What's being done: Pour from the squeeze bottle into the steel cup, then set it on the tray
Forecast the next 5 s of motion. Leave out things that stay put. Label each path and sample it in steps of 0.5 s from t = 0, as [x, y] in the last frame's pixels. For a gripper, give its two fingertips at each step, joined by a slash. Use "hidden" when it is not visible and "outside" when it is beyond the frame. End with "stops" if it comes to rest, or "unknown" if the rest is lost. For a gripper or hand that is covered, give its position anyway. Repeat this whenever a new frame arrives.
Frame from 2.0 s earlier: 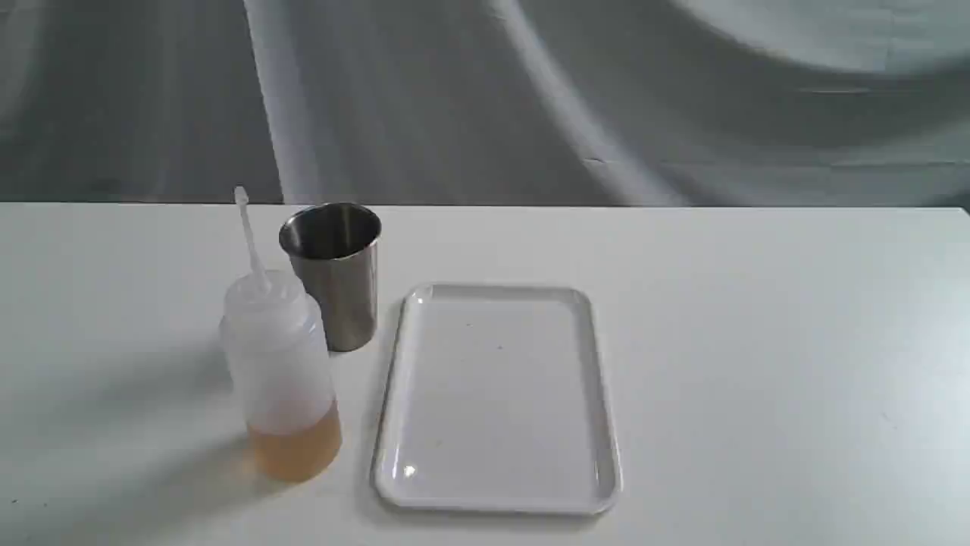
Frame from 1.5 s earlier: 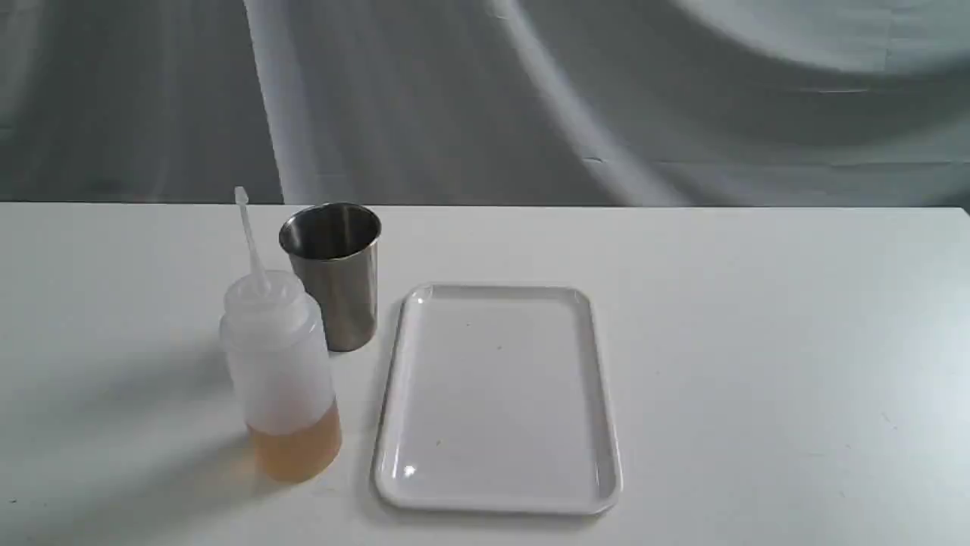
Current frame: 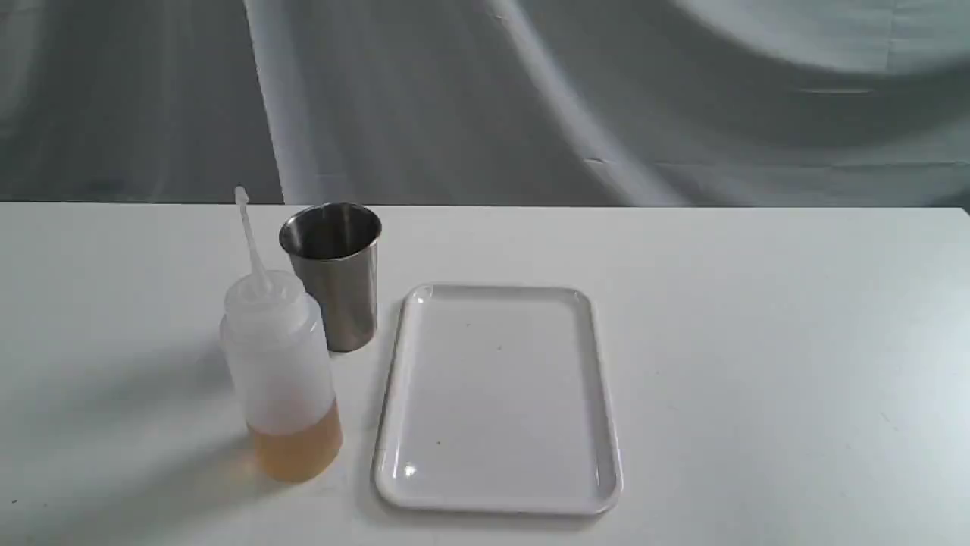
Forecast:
robot's right gripper: outside outside [941, 5]/[941, 5] [479, 201]/[479, 201] [402, 369]/[402, 369] [349, 403]/[349, 403] [343, 422]/[356, 412] [286, 466]/[393, 393] [292, 474]/[396, 402] [232, 423]/[338, 362] [226, 416]/[332, 368]

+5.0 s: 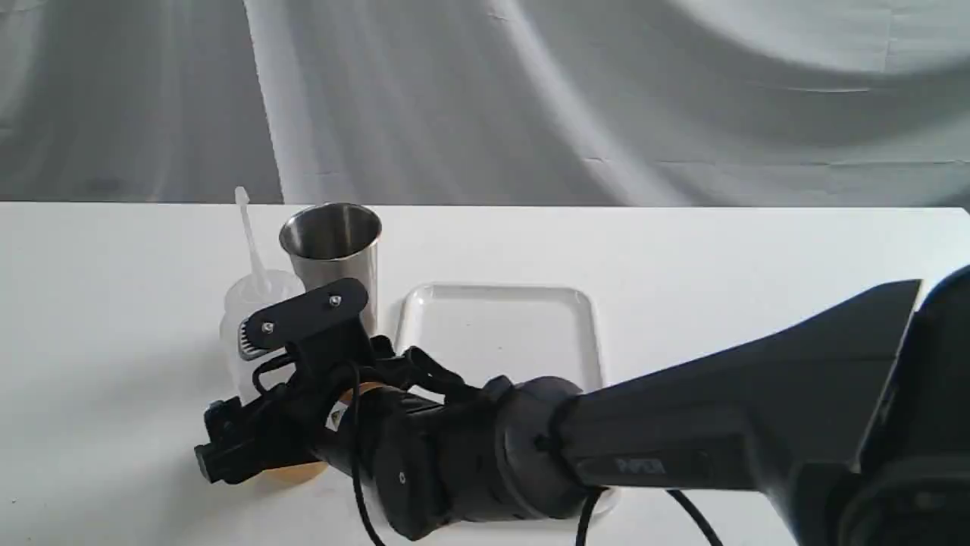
translucent squeeze bottle with amber liquid: [280, 373] [283, 373] [323, 329] [385, 255] [459, 165] [486, 110] [474, 145] [461, 162] [456, 178] [465, 189] [469, 199]
robot's right gripper: [226, 416]/[332, 368] [235, 411]/[338, 365] [243, 410]/[324, 373] [274, 330]/[356, 292] [429, 224]/[499, 180] [485, 122]/[543, 59] [450, 202]/[496, 136] [449, 215]/[493, 149] [479, 212]/[515, 142] [492, 242]/[524, 172] [484, 225]/[518, 158]

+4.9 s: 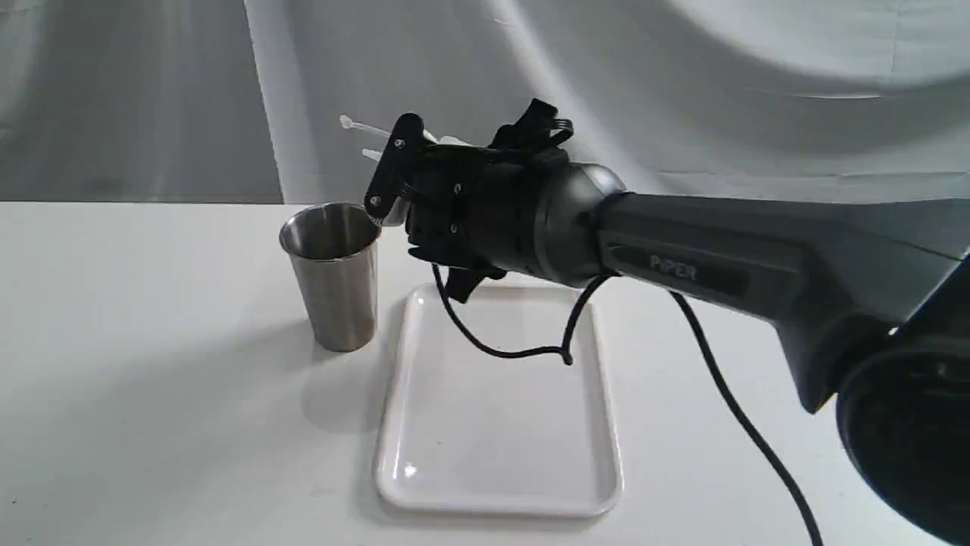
translucent squeeze bottle with amber liquid: [471, 199] [458, 202] [458, 200] [463, 195] [484, 181] [493, 165] [482, 156] [477, 143] [477, 132] [477, 125] [477, 120]
robot's right gripper: [494, 234]/[526, 165] [468, 237]/[502, 171] [473, 237]/[505, 170] [477, 237]/[506, 170] [505, 217]/[522, 146] [517, 196]/[518, 121] [508, 185]/[502, 109] [508, 169]/[488, 95] [509, 157]/[480, 85] [508, 149]/[476, 78] [507, 142]/[473, 73]

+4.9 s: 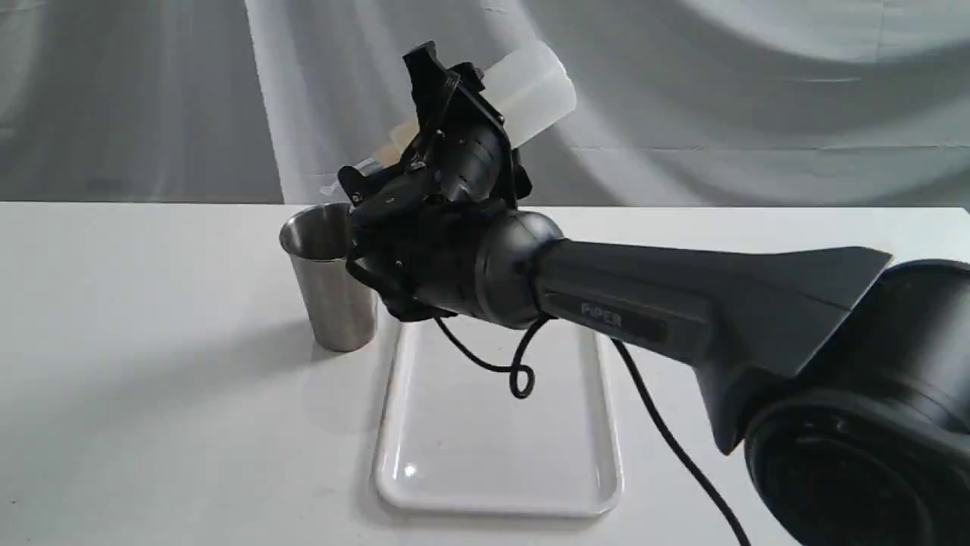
translucent squeeze bottle with amber liquid: [477, 120] [477, 120] [477, 119] [479, 115] [486, 96] [490, 74] [493, 45] [488, 44] [485, 42] hidden hidden
robot's right gripper: [508, 143]/[473, 73] [508, 142]/[473, 73] [509, 141]/[471, 74] [503, 143]/[477, 71] [483, 132]/[512, 62] [456, 86]/[531, 59] [460, 56]/[540, 32] [446, 70]/[526, 50] [438, 55]/[522, 42] [444, 80]/[528, 69] [467, 130]/[549, 115]

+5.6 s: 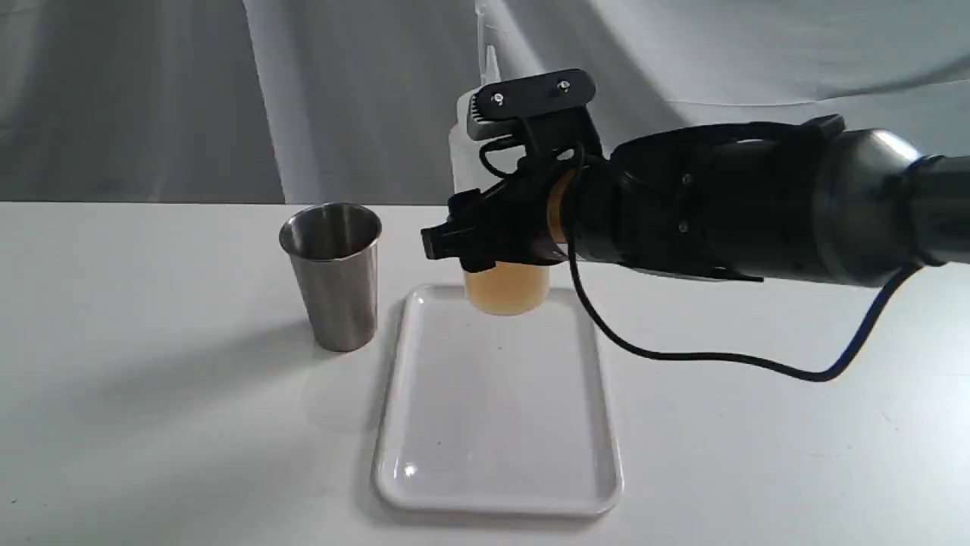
translucent squeeze bottle with amber liquid: [499, 197] [467, 202] [457, 250] [480, 280] [494, 277] [505, 266] [504, 281] [499, 290] [497, 295] [498, 302] [499, 306]
robot's right gripper: [455, 224]/[530, 205] [424, 220]/[497, 202] [417, 280]/[482, 250] [445, 316]/[509, 289] [456, 303]/[521, 277] [470, 292]/[536, 268] [465, 309]/[530, 285] [460, 318]/[526, 294] [461, 317]/[527, 294] [450, 315]/[535, 285] [444, 276]/[538, 243]

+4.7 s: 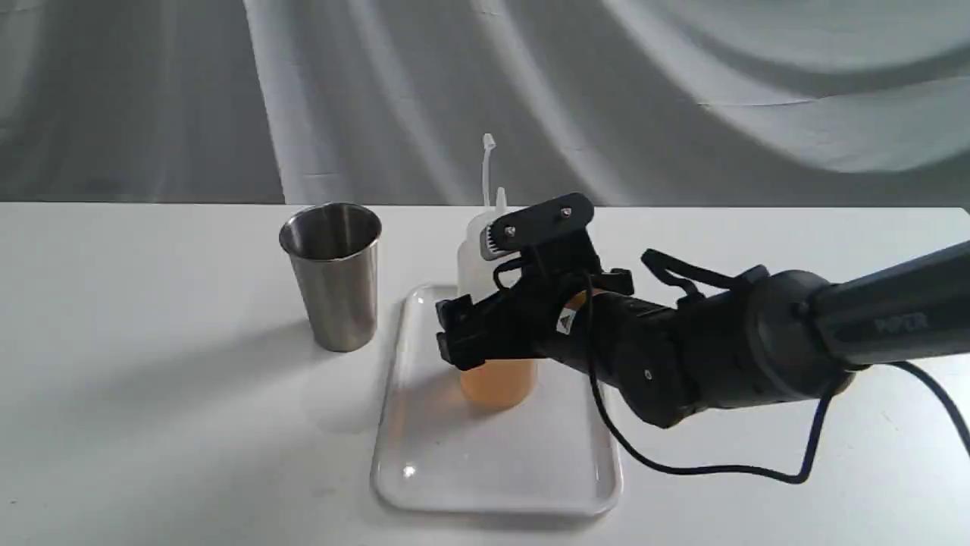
robot's right gripper: [447, 316]/[538, 282] [445, 250]/[543, 218] [489, 228]/[597, 178] [664, 274]/[721, 241] [773, 310]/[773, 310] [873, 287]/[873, 287] outside outside outside outside outside

